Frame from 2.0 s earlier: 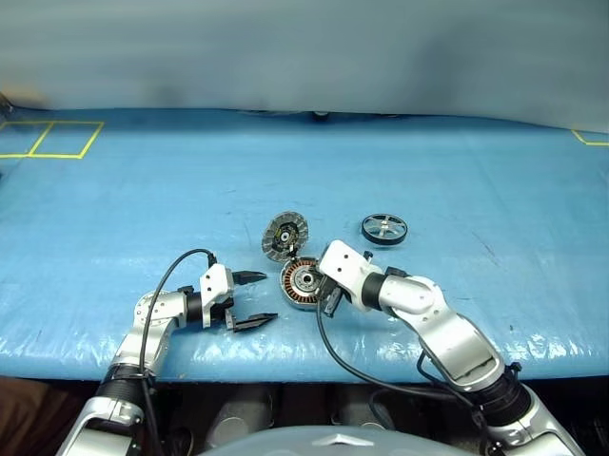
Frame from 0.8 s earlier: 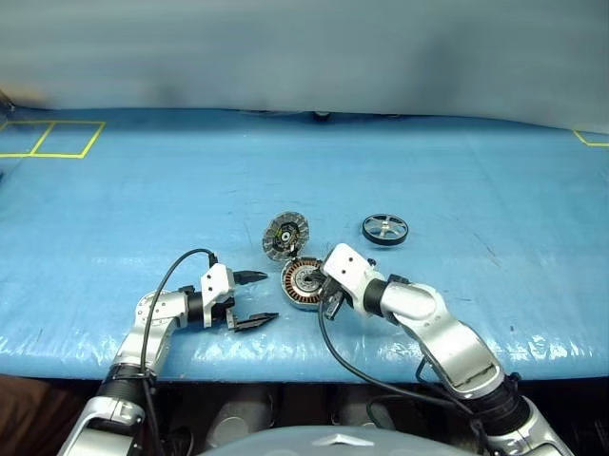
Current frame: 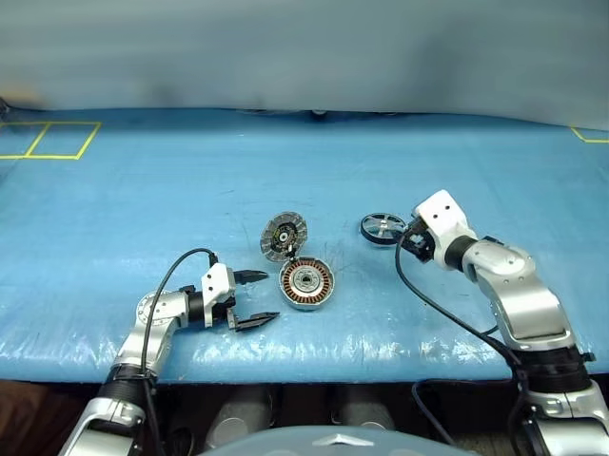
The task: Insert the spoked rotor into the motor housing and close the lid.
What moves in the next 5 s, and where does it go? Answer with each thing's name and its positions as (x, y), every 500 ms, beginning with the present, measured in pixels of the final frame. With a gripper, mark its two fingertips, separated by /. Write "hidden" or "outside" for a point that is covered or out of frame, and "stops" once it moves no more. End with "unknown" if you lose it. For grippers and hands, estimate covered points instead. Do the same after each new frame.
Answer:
spoked rotor: (383, 228) (382, 230) (385, 233) (389, 236) (365, 246) (339, 259) (319, 272) (314, 278) (309, 280) stops
left gripper: (269, 275)/(280, 313) (269, 275)/(281, 313) (269, 276)/(281, 314) (269, 277)/(281, 315) (271, 280)/(281, 319) (276, 284)/(283, 324) (282, 288)/(286, 329) (285, 288)/(289, 330) (285, 288)/(287, 329) (274, 276)/(280, 308) (263, 264)/(272, 288)
right gripper: (391, 235)/(392, 226) (386, 233)/(387, 225) (384, 240)/(388, 231) (386, 242)/(392, 235) (363, 252)/(371, 242) (338, 265)/(348, 253) (319, 279)/(329, 264) (313, 285)/(323, 265) (307, 279)/(319, 260) (311, 276)/(319, 262) (314, 272)/(319, 264)

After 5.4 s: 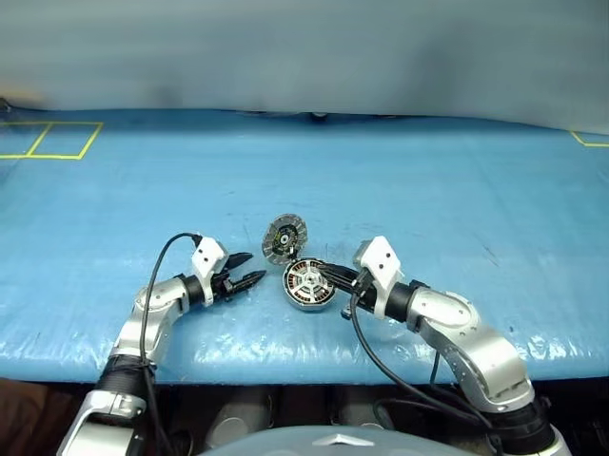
round motor lid: (285, 238) (286, 239) (295, 253) (311, 275) (312, 278) (311, 279) stops
left gripper: (254, 255)/(266, 272) (271, 233)/(276, 240) (297, 235)/(298, 239) (316, 263)/(316, 267) (308, 276)/(308, 279) (296, 290)/(297, 293) (284, 303)/(285, 306) (282, 303)/(283, 306) (282, 301)/(283, 304) (282, 298)/(283, 302) (281, 293)/(282, 296)
right gripper: (317, 269)/(319, 265) (330, 285)/(331, 282) (341, 295)/(342, 292) (354, 287)/(355, 284) (348, 276)/(353, 270) (324, 281)/(338, 264) (301, 285)/(323, 258) (295, 286)/(316, 258) stops

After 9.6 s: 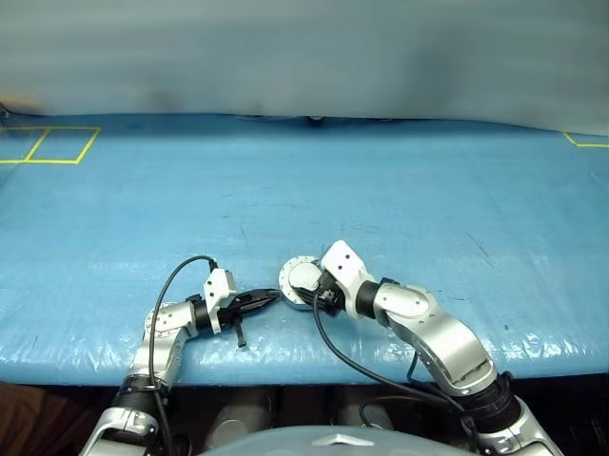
left gripper: (280, 291)/(281, 294) (278, 291)/(279, 294) (276, 291)/(277, 294) (278, 291)/(279, 294) (276, 281)/(277, 283) (277, 277)/(278, 280) (279, 280)/(280, 283) (274, 285)/(275, 288) (271, 291)/(272, 294) (274, 293)/(275, 296) (278, 290)/(279, 293)

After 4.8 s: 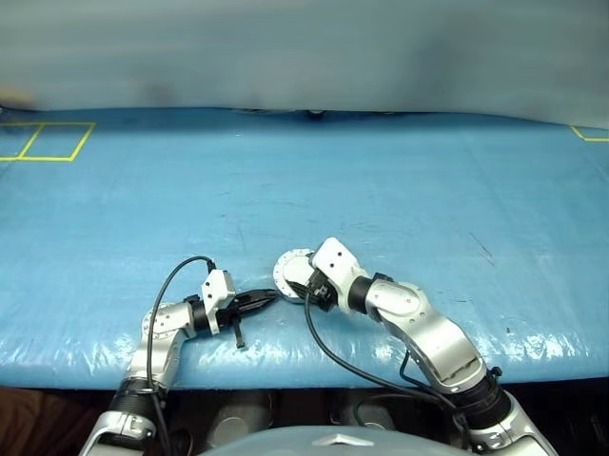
left gripper: (278, 291)/(279, 294) (279, 290)/(280, 293) (280, 288)/(281, 291) (282, 288)/(283, 291) (283, 289)/(284, 291) (282, 288)/(283, 291) (281, 289)/(282, 292) (278, 290)/(279, 293) (272, 283)/(273, 286) (269, 279)/(270, 282) (271, 268)/(272, 272)

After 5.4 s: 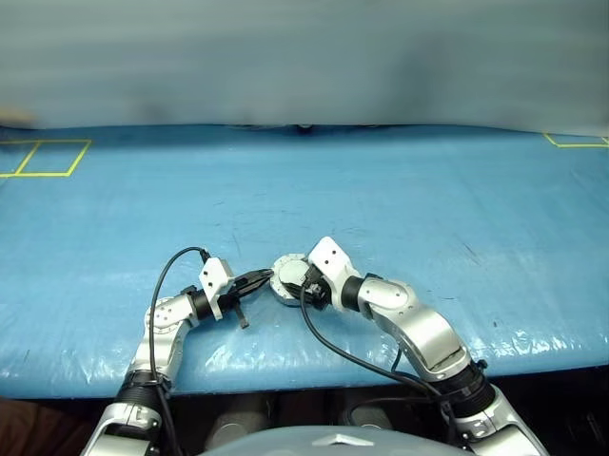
round motor lid: (296, 276) (299, 276) (302, 276) (307, 279) (311, 282) (308, 282) (308, 282) (307, 282) (306, 278) stops
silver motor housing: (296, 281) (299, 282) (302, 283) (305, 285) (310, 288) (308, 288) (308, 288) (307, 288) (306, 284) stops
left gripper: (272, 270)/(273, 273) (276, 270)/(277, 273) (277, 270)/(278, 273) (278, 271)/(279, 274) (278, 277)/(279, 280) (277, 283)/(278, 286) stops
right gripper: (282, 283)/(303, 259) (283, 285)/(306, 259) (284, 282)/(312, 254) (292, 268)/(323, 248) (297, 272)/(327, 250) (297, 288)/(322, 255) (304, 292)/(326, 258) (293, 299)/(313, 263) (296, 288)/(314, 261) (292, 286)/(312, 260) (291, 286)/(311, 260)

